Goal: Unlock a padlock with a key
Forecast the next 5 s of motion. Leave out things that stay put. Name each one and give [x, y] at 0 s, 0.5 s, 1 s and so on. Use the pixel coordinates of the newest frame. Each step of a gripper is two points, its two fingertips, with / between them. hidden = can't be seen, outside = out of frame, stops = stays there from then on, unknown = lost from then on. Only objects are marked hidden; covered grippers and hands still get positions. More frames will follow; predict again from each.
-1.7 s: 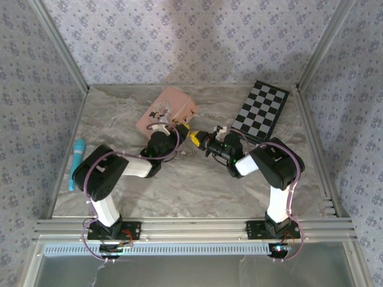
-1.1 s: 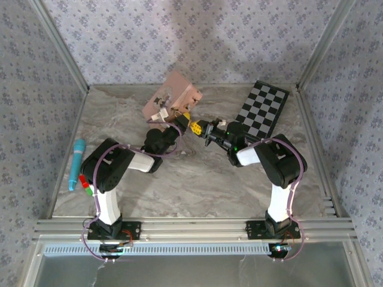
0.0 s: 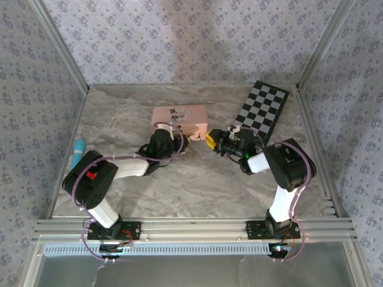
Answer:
small brass padlock: [185, 137] [185, 150] [184, 158] [184, 158] hidden [183, 158] [183, 157] [183, 156] [181, 154] [180, 151] [181, 147]
robot's left gripper: [187, 136]/[188, 135] [183, 149]/[185, 148] [171, 151]/[183, 145] [147, 138]/[159, 129] [131, 137]/[142, 124] [148, 138]/[158, 131] [162, 150]/[170, 145] [168, 153]/[174, 150] [167, 151]/[175, 146] [168, 148]/[174, 142] [172, 144]/[177, 138]
robot's right gripper: [206, 133]/[207, 138] [205, 138]/[208, 142] [208, 141]/[212, 144] [184, 145]/[192, 144] [181, 163]/[190, 157] [183, 160]/[190, 156] [185, 158]/[187, 157] [187, 157]/[187, 157] [186, 152]/[186, 152] [184, 151]/[184, 151] [185, 148]/[185, 148]

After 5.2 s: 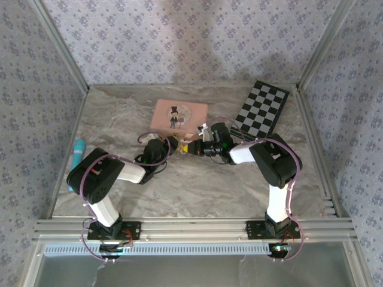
pink tin box: [179, 120] [179, 120] [179, 120] [179, 120] [179, 119] [175, 118] [173, 117] [172, 118] stops
small brass padlock: [181, 147] [179, 141] [178, 139] [178, 137] [176, 135] [173, 133] [170, 133] [168, 134] [165, 134] [163, 133] [161, 133]
small silver keys: [181, 150] [181, 149] [180, 149] [182, 148] [181, 148] [179, 147] [176, 145] [174, 144] [171, 142] [169, 142] [167, 143]
robot's left gripper: [171, 143]/[176, 137] [174, 139]/[178, 134] [178, 137]/[179, 137] [179, 136]/[179, 136] [177, 135]/[177, 135] [174, 134]/[174, 134] [170, 133]/[170, 132] [167, 133]/[167, 133] [164, 132]/[164, 132] stops
robot's right gripper: [185, 148]/[185, 148] [184, 149]/[184, 149] [184, 149]/[184, 149] [187, 144]/[195, 146] [199, 129]/[211, 133] [197, 126]/[206, 130] [196, 127]/[202, 130] [195, 127]/[201, 130] [194, 128]/[202, 130] [181, 150]/[189, 146] [177, 150]/[183, 148]

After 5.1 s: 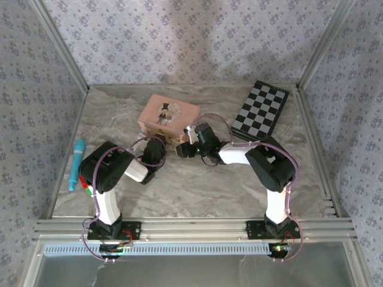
small brass padlock: [160, 133] [156, 133] [155, 133] [151, 132] [145, 131] [150, 150] [172, 179] [174, 179] stops
small silver keys: [167, 143] hidden hidden hidden hidden hidden hidden hidden hidden [178, 171] [178, 171]
robot's left gripper: [161, 133]/[161, 133] [155, 132]/[155, 132] [156, 132]/[156, 132] [146, 130]/[147, 130] [143, 127]/[143, 127] [147, 137]/[147, 137] [175, 164]/[175, 164] [180, 168]/[180, 168] [162, 155]/[177, 153] [95, 139]/[113, 129] [94, 141]/[113, 134]
robot's right gripper: [177, 148]/[183, 146] [188, 132]/[198, 133] [184, 121]/[194, 125] [187, 122]/[195, 126] [186, 122]/[199, 126] [198, 125]/[218, 125] [208, 133]/[228, 134] [213, 136]/[233, 138] [227, 133]/[247, 138] [263, 135]/[284, 141] [264, 135]/[284, 139]

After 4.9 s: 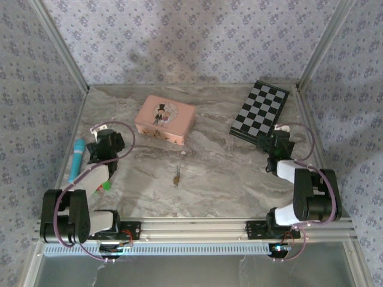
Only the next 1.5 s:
robot's left gripper: [94, 141]/[113, 133] [103, 138]/[121, 134] [108, 137]/[126, 134] [107, 137]/[126, 134]

